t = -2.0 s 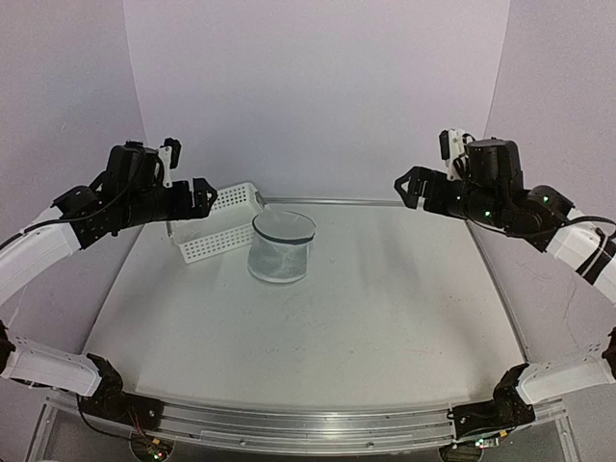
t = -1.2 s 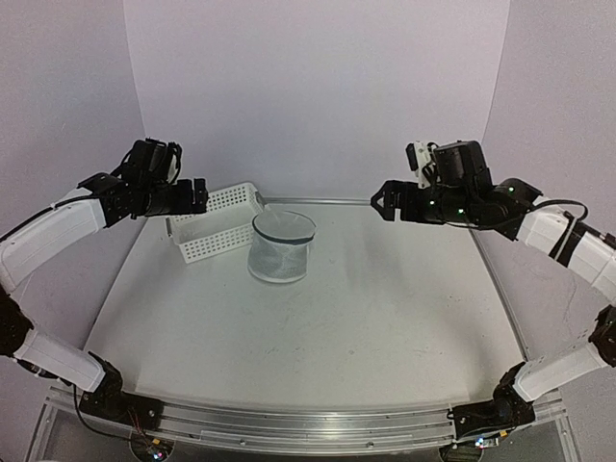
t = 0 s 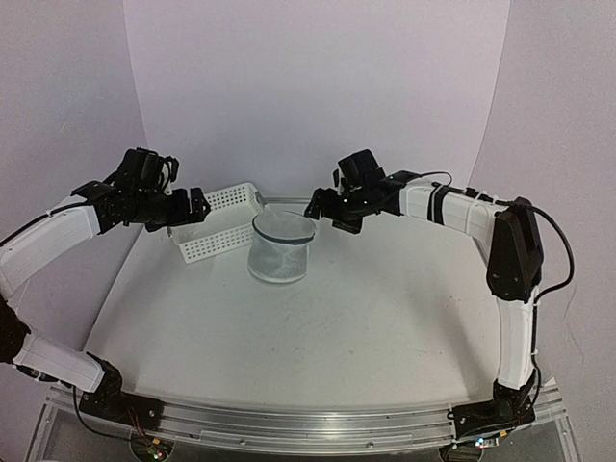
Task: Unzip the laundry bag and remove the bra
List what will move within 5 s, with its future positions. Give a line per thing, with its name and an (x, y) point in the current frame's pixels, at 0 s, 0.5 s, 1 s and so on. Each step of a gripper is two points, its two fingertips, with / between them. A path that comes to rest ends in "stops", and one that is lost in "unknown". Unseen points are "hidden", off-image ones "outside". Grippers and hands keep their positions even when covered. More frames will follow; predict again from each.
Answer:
white mesh laundry bag: (281, 246) (281, 246) (281, 247) (283, 251) (293, 254) (291, 262) (293, 264) (292, 269) (292, 274) (293, 277) (298, 285)
robot's left gripper: (173, 216)/(208, 209) (176, 223)/(210, 213) (179, 223)/(213, 213) (186, 232)/(218, 220) (214, 258)/(244, 243) (230, 274)/(254, 252) (251, 289)/(270, 266) (263, 286)/(278, 265) (274, 271)/(276, 269) (277, 271)/(278, 270) (283, 275)/(283, 274)
robot's right gripper: (306, 214)/(333, 224) (304, 213)/(326, 223) (298, 223)/(312, 231) (306, 238)/(308, 239) (311, 232)/(313, 233) (309, 240)/(311, 242) (309, 243)/(311, 245) (304, 248)/(306, 250) (306, 251)/(308, 254) (310, 253)/(320, 262) (342, 250)/(361, 263)

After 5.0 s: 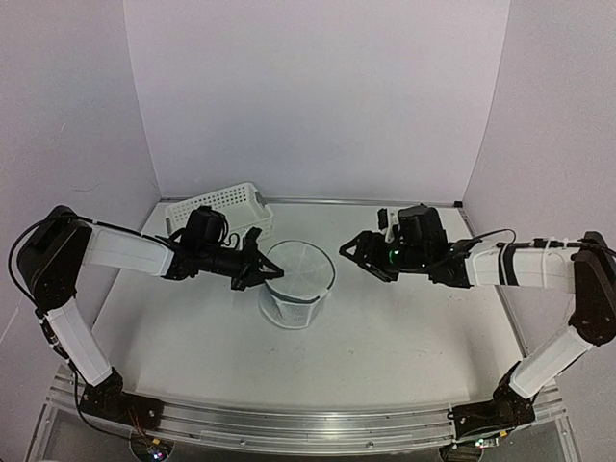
white mesh laundry bag: (296, 284) (315, 303) (320, 314) (323, 314) (334, 304) (347, 277) (333, 249) (315, 252) (308, 243) (300, 241) (294, 247)
robot's left gripper: (282, 274)/(282, 274) (299, 292)/(300, 291) (308, 301)/(308, 301) (307, 306)/(309, 303) (306, 293)/(318, 284) (289, 277)/(305, 266) (289, 263)/(304, 249) (283, 261)/(295, 244) (278, 255)/(286, 239) (281, 239)/(282, 237) (278, 242)/(278, 241)
robot's right gripper: (341, 250)/(359, 263) (336, 255)/(353, 260) (326, 287)/(340, 291) (338, 295)/(338, 295) (350, 279)/(350, 279) (365, 253)/(366, 254) (351, 228)/(352, 229) (331, 229)/(332, 230) (325, 221)/(326, 222) (321, 221)/(322, 221) (320, 230)/(323, 234)

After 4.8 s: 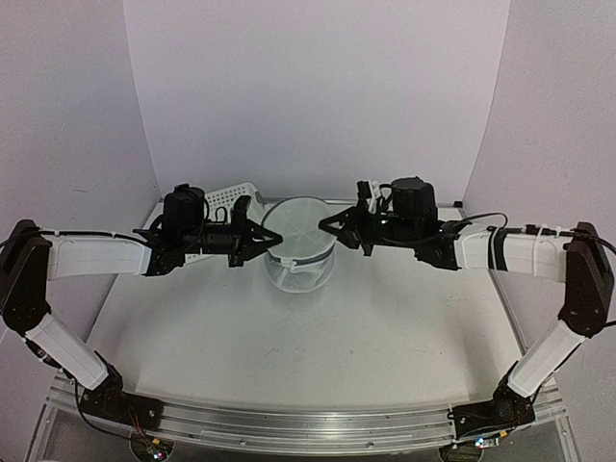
white mesh laundry bag: (299, 244) (286, 252) (275, 257) (270, 260) (266, 262) (265, 262) (265, 262) (265, 263) (265, 263) (267, 266) (277, 268)
robot's left gripper: (280, 240)/(281, 239) (270, 242)/(270, 241) (264, 246)/(264, 245) (257, 250)/(257, 250) (256, 252)/(256, 251) (255, 252)/(255, 251) (254, 253)/(255, 252) (254, 254)/(254, 253) (254, 254)/(254, 253) (255, 257)/(256, 256) (261, 261)/(261, 260)
robot's right gripper: (320, 225)/(321, 226) (321, 239)/(330, 248) (293, 250)/(307, 259) (271, 259)/(288, 265) (270, 269)/(286, 272) (269, 270)/(283, 272) (269, 272)/(280, 274) (275, 273)/(281, 274) (279, 273)/(279, 273) (289, 285)/(289, 285) (312, 283)/(312, 283)

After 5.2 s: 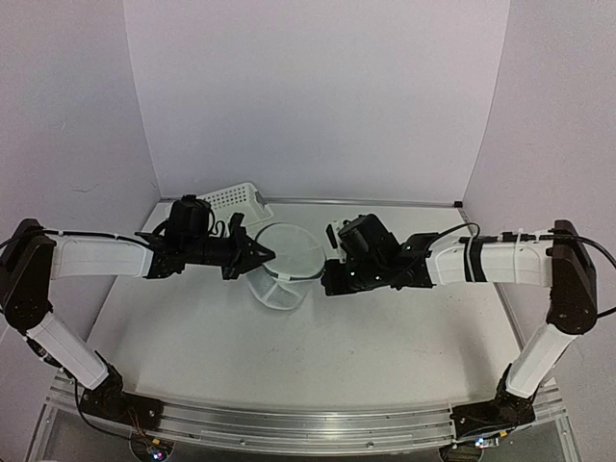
white mesh laundry bag: (285, 266) (304, 274) (314, 281) (309, 288) (294, 286) (295, 284) (295, 283) (295, 284) (296, 286) (296, 283) (300, 283)
robot's left gripper: (273, 256)/(273, 255) (285, 264)/(286, 263) (295, 269)/(295, 268) (271, 269)/(282, 254) (247, 268)/(263, 250) (253, 301)/(269, 280) (266, 306)/(282, 285) (270, 294)/(278, 281) (276, 288)/(276, 287) (278, 279)/(278, 278) (281, 279)/(282, 278)
robot's right gripper: (325, 280)/(325, 280) (351, 273)/(352, 273) (356, 292)/(357, 291) (350, 301)/(351, 301) (324, 298)/(325, 298) (301, 301)/(302, 301) (288, 300)/(288, 300) (286, 304)/(286, 304) (292, 305)/(293, 305) (315, 302)/(315, 302) (347, 290)/(347, 289)

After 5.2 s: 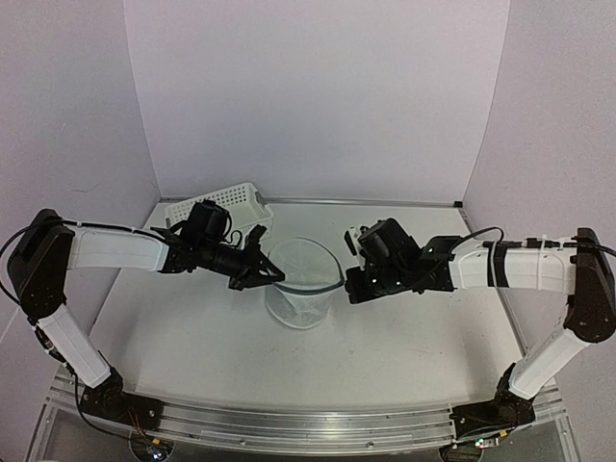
robot's left gripper: (282, 278)/(283, 277) (284, 277)/(285, 276) (268, 259)/(282, 251) (242, 248)/(263, 235) (244, 290)/(262, 271) (259, 286)/(273, 266) (267, 285)/(274, 275) (271, 282)/(271, 281) (272, 281)/(272, 280) stops
robot's right gripper: (349, 286)/(349, 286) (344, 302)/(344, 302) (323, 308)/(324, 308) (294, 294)/(294, 294) (282, 291)/(282, 291) (275, 293)/(275, 293) (273, 294)/(274, 294) (286, 308)/(286, 308) (307, 305)/(307, 305) (331, 289)/(331, 289) (337, 291)/(337, 291)

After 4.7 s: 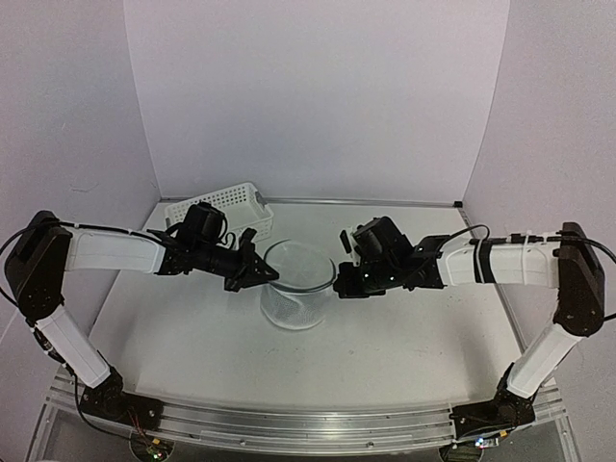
robot's left gripper: (276, 277)/(277, 276) (276, 277)/(277, 277) (271, 270)/(279, 265) (251, 263)/(273, 251) (263, 284)/(282, 269) (278, 288)/(292, 276) (286, 283)/(287, 283) (287, 283)/(288, 282) (287, 282)/(288, 281) (288, 278)/(289, 278) (289, 276)/(289, 276)
robot's right gripper: (336, 286)/(337, 286) (337, 296)/(337, 296) (324, 314)/(324, 314) (302, 306)/(303, 306) (287, 304)/(287, 304) (286, 305)/(287, 305) (290, 308)/(290, 308) (312, 310)/(312, 310) (338, 303)/(338, 302) (347, 288)/(347, 288) (348, 289)/(348, 289)

